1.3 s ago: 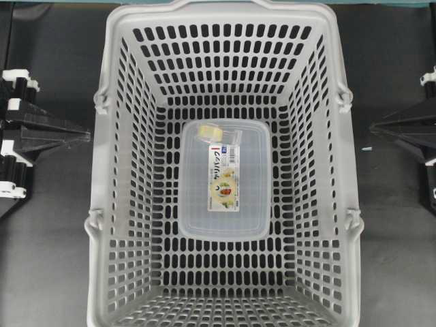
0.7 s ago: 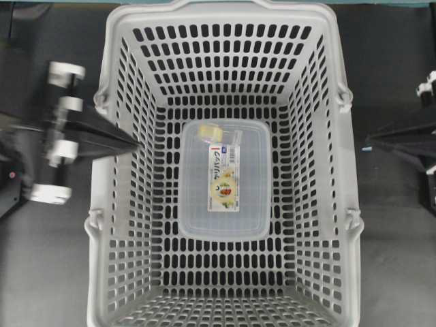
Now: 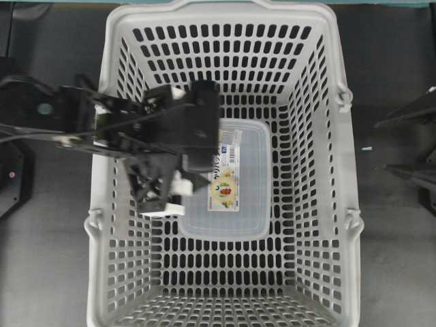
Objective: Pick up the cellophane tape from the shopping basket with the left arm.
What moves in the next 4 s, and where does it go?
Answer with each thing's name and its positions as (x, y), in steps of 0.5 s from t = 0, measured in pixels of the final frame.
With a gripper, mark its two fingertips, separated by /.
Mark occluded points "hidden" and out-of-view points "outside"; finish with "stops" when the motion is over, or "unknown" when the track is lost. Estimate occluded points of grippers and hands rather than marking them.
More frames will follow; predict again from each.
yellowish cellophane tape roll: (223, 189) (223, 189) (223, 189) (226, 186) (233, 176) (240, 162) (236, 163) (232, 164) (230, 165)
robot's left gripper: (208, 151)/(206, 182) (227, 153)/(225, 203) (227, 161)/(223, 208) (226, 173)/(223, 201) (239, 152)/(234, 186) (245, 142)/(240, 179) (245, 142)/(241, 179) (235, 143)/(232, 179) (233, 146)/(230, 182)
robot's right gripper: (403, 178)/(393, 122) (413, 183)/(399, 120) (418, 184)/(404, 122) stops

